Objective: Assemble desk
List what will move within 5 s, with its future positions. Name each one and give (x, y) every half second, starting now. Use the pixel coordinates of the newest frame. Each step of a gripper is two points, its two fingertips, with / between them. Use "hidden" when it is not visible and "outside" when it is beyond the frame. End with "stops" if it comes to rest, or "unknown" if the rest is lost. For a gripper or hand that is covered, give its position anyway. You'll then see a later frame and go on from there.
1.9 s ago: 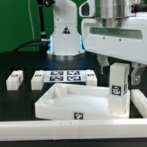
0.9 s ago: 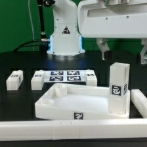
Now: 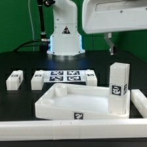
white tagged desk leg: (119, 89) (119, 89) (119, 89) (119, 89) (119, 89) (119, 89) (119, 89) (122, 88) (124, 86) stops
white tagged desk leg: (91, 79) (91, 79) (91, 79) (91, 79) (91, 79) (91, 79) (91, 79) (91, 79) (91, 79) (91, 79) (87, 69)
gripper: (119, 53)/outside (101, 59)/(129, 57) (88, 62)/(114, 61) (84, 64)/(109, 64) (84, 71)/(107, 72) (82, 77)/(105, 77) (82, 80)/(103, 81) (82, 81)/(103, 81) (84, 81)/(100, 81) (88, 81)/(97, 81) (84, 66)/(94, 66)

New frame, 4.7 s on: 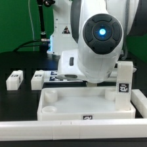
white tagged desk leg: (91, 79) (85, 62) (81, 53) (77, 46) (70, 43) (62, 52) (53, 64) (47, 71) (48, 76) (48, 80) (48, 83)
gripper: (87, 81)/(97, 81) (79, 54)/(90, 55) (75, 50)/(87, 50) (66, 33)/(80, 33) (61, 33)/(75, 31) (55, 28)/(70, 26) (45, 38)/(60, 37) (39, 49)/(53, 48) (44, 54)/(58, 54) (41, 57)/(55, 57) (44, 64)/(57, 65)

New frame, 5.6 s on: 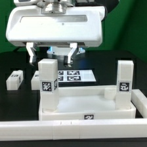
white square tabletop: (86, 104) (86, 104) (86, 104) (86, 104) (86, 104) (87, 104) (88, 104) (88, 102) stops
white tagged desk leg: (124, 85) (124, 85) (124, 85) (124, 85) (124, 85) (125, 85) (127, 83) (128, 79) stops
white tagged desk leg: (49, 86) (49, 86) (49, 86) (49, 86) (49, 86) (49, 86) (53, 87) (65, 88) (67, 89) (67, 89) (68, 89)
gripper: (41, 65)/(60, 65) (35, 65)/(66, 66) (25, 65)/(55, 65) (36, 69)/(65, 68) (39, 73)/(64, 72) (46, 73)/(58, 73) (52, 73)/(58, 75) (72, 76)/(72, 80) (73, 75)/(72, 81) (66, 74)/(82, 79) (56, 75)/(86, 76)

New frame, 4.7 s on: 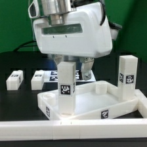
white square tabletop: (88, 102) (88, 102) (90, 103) (91, 103) (92, 104) (89, 103) (80, 102) (74, 102) (74, 102) (76, 102) (86, 103)
white tagged desk leg: (127, 78) (127, 78) (130, 80) (132, 82) (133, 83) (130, 83) (121, 80) (114, 78) (114, 78) (115, 79) (124, 81)
white tagged desk leg: (67, 89) (69, 89) (67, 89) (66, 89) (63, 90) (59, 90) (54, 90) (52, 90) (52, 90) (52, 90) (53, 90)
gripper: (64, 75)/(83, 79) (59, 76)/(83, 77) (54, 76)/(62, 78) (59, 75)/(59, 79) (65, 73)/(65, 79) (64, 68)/(86, 73) (48, 74)/(77, 76) (49, 76)/(78, 78) (44, 76)/(75, 78) (37, 76)/(67, 78) (46, 76)/(59, 78)

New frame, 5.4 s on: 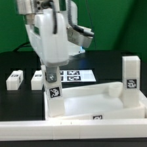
white square tabletop: (93, 103) (96, 106) (97, 107) stops
white tagged desk leg: (131, 82) (136, 87) (140, 90) stops
white tagged desk leg: (54, 91) (57, 91) (60, 91) stops
gripper: (48, 76)/(51, 80) (60, 77)/(57, 81) (63, 76)/(61, 84) (59, 79)/(75, 85) (49, 80)/(76, 82) (55, 80)/(65, 83) (63, 79)/(61, 84) (65, 80)/(60, 84) (67, 77)/(75, 85) (52, 78)/(77, 83) (53, 80)/(70, 82)

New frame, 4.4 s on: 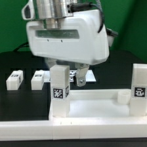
gripper: (57, 79)/(77, 84) (50, 79)/(73, 82) (55, 79)/(63, 83) (59, 78)/(55, 83) (62, 77)/(52, 85) (85, 57)/(76, 66) (91, 58)/(86, 69) (102, 60)/(100, 71) (94, 72)/(94, 83) (95, 89)/(96, 98) (96, 93)/(98, 104)

